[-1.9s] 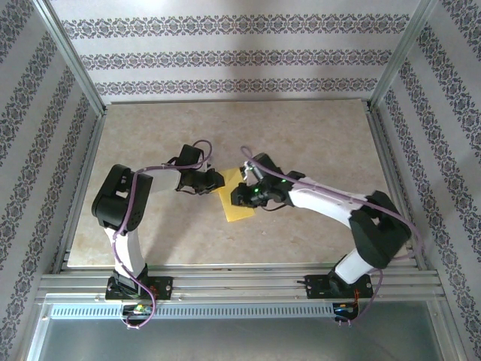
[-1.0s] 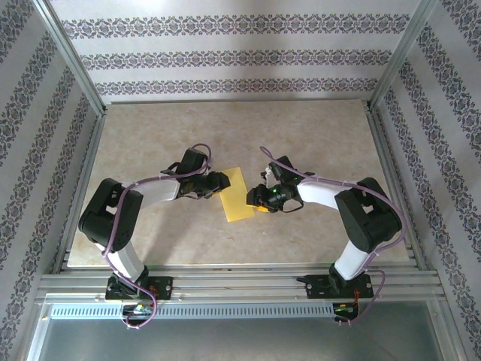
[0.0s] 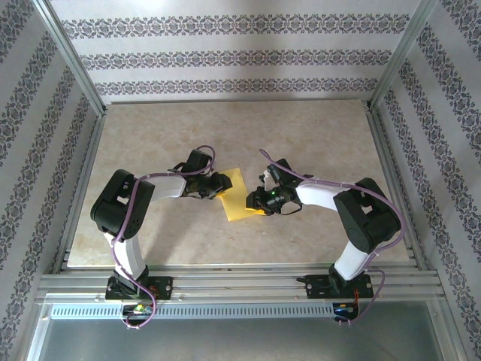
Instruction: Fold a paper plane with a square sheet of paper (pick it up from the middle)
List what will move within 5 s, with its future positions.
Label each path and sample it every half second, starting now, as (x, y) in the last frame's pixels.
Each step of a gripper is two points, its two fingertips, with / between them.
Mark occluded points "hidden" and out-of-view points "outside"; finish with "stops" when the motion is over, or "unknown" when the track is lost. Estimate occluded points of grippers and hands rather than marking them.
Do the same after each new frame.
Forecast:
robot's right gripper: (246, 208)/(252, 211) (248, 209)/(251, 211) (252, 208)/(253, 208) (254, 210)/(255, 210) (256, 208)/(257, 208) (245, 199)/(245, 200) (235, 199)/(235, 200) stops

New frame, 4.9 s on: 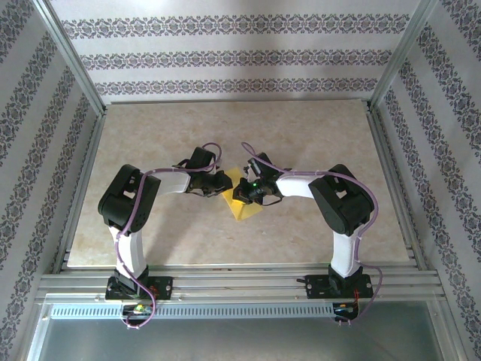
robot's left gripper: (229, 189)/(232, 188) (229, 189)/(232, 188) (227, 185)/(230, 184) (214, 180)/(217, 178) (221, 189)/(224, 187) (229, 199)/(230, 199) stops
robot's right gripper: (233, 199)/(234, 199) (234, 200)/(234, 200) (233, 200)/(235, 201) (228, 197)/(235, 200) (233, 200)/(235, 201) (234, 200)/(234, 200) (234, 200)/(234, 200) (234, 200)/(235, 200) (238, 188)/(239, 188) (237, 199)/(237, 199) (240, 199)/(241, 199)

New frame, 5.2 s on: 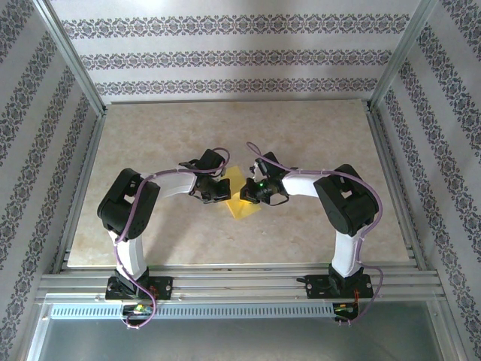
robot's left gripper: (227, 199)/(228, 199) (228, 199)/(228, 199) (228, 199)/(228, 199) (228, 199)/(228, 199) (229, 197)/(229, 197) (229, 196)/(230, 196) (232, 193)/(234, 193) (240, 206)/(240, 206) (239, 208)/(239, 208) (237, 210)/(238, 210) (233, 215)/(234, 215)
robot's right gripper: (241, 198)/(242, 199) (247, 188)/(247, 188) (236, 191)/(237, 192) (247, 188)/(248, 188) (245, 188)/(245, 188) (242, 193)/(242, 194) stops

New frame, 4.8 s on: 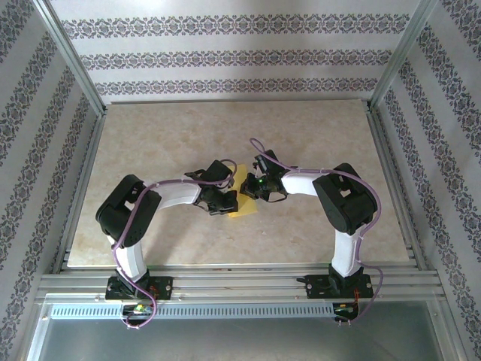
robot's left gripper: (236, 212)/(236, 212) (228, 220)/(229, 220) (235, 209)/(236, 209) (233, 213)/(233, 212) (233, 212)/(233, 212) (233, 213)/(233, 212) (233, 213)/(233, 213) (235, 202)/(241, 201) (232, 194)/(236, 193) (227, 196)/(230, 195) (227, 197)/(229, 196)
robot's right gripper: (242, 193)/(242, 194) (242, 193)/(242, 194) (241, 193)/(242, 194) (241, 193)/(242, 193) (243, 188)/(243, 188) (237, 203)/(238, 203) (250, 185)/(250, 186) (261, 170)/(266, 173) (250, 185)/(258, 190) (239, 191)/(247, 196) (234, 191)/(239, 194)

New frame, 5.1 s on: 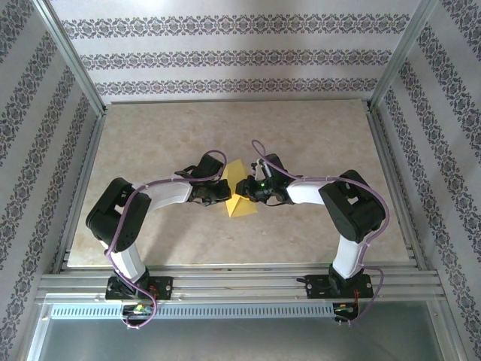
yellow paper sheet: (237, 189) (240, 177) (238, 169) (235, 166) (236, 164) (236, 162) (236, 163) (236, 168) (236, 172) (234, 171) (228, 170)
robot's left gripper: (227, 197)/(229, 196) (216, 191)/(222, 189) (225, 179)/(233, 169) (217, 177)/(224, 169) (219, 175)/(227, 166) (230, 173)/(234, 168) (231, 172)/(233, 169) (231, 172)/(233, 169) (229, 176)/(233, 172) (229, 177)/(231, 174) (228, 177)/(229, 176)
robot's right gripper: (235, 192)/(238, 194) (239, 188)/(239, 188) (237, 158)/(237, 158) (238, 157)/(238, 158) (237, 158)/(238, 158) (236, 160)/(236, 160) (236, 160)/(236, 160) (236, 163)/(236, 164) (233, 164)/(234, 164) (233, 168)/(234, 169) (236, 167)/(240, 171)

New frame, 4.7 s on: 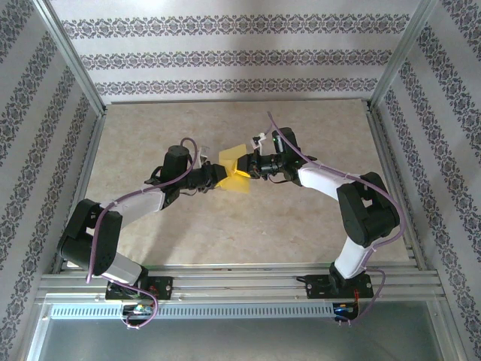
yellow paper sheet: (233, 169) (224, 170) (216, 171) (207, 172) (218, 178) (222, 180) (225, 183) (230, 189) (235, 195) (237, 199) (237, 200)
robot's left gripper: (229, 176)/(230, 175) (220, 182)/(221, 181) (183, 168)/(186, 168) (208, 185)/(211, 188) (219, 183)/(236, 187) (175, 190)/(187, 185) (174, 192)/(184, 185) (177, 192)/(187, 184) (214, 188)/(219, 184) (228, 191)/(229, 190) (227, 192)/(228, 191)
robot's right gripper: (233, 168)/(234, 170) (250, 162)/(255, 166) (284, 158)/(297, 165) (300, 160)/(312, 168) (297, 166)/(309, 174) (235, 182)/(241, 184) (213, 191)/(217, 192) (219, 199)/(223, 200) (239, 211)/(242, 210) (240, 205)/(244, 204) (240, 204)/(244, 206)

